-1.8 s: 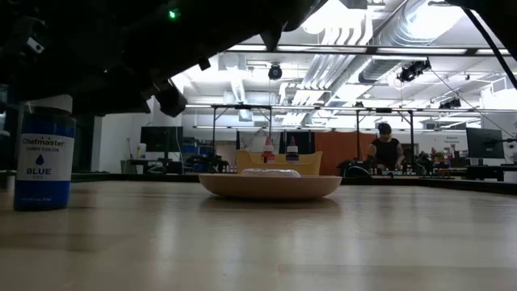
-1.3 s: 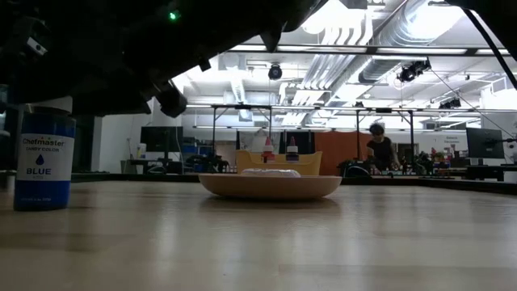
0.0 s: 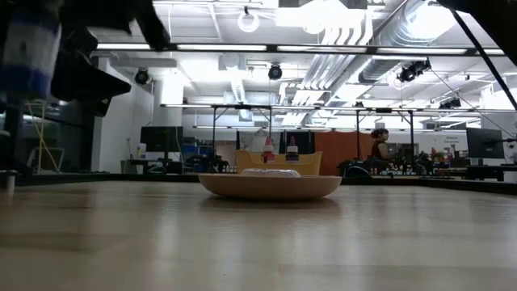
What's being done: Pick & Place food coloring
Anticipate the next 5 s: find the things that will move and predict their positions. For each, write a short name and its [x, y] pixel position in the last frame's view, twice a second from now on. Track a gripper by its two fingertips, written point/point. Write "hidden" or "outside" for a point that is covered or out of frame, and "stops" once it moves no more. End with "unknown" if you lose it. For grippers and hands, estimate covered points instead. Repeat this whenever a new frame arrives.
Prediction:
blue food coloring bottle: [32, 39] hidden hidden hidden hidden hidden [233, 116] [242, 133] [251, 148] [254, 154] [255, 156]
right gripper: [23, 0]/[50, 2] outside outside outside outside outside [227, 102]/[240, 103] [235, 120]/[247, 120] [244, 134]/[255, 134] [248, 142]/[260, 143] [249, 145]/[261, 145]

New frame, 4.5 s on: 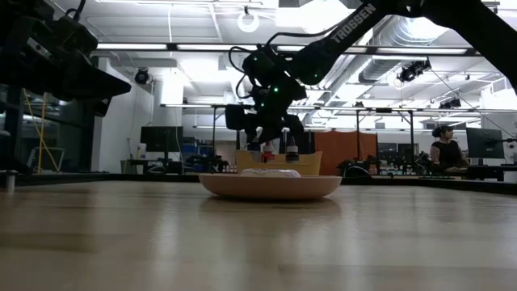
right gripper: [248, 142]/[260, 143] [249, 145]/[261, 145] [246, 145]/[262, 148] [242, 137]/[256, 137] [254, 89]/[262, 90] [274, 51]/[277, 54] [323, 54]/[326, 58] [363, 59]/[366, 64] [370, 66]/[372, 70] [377, 73]/[379, 77] [387, 87]/[389, 91]

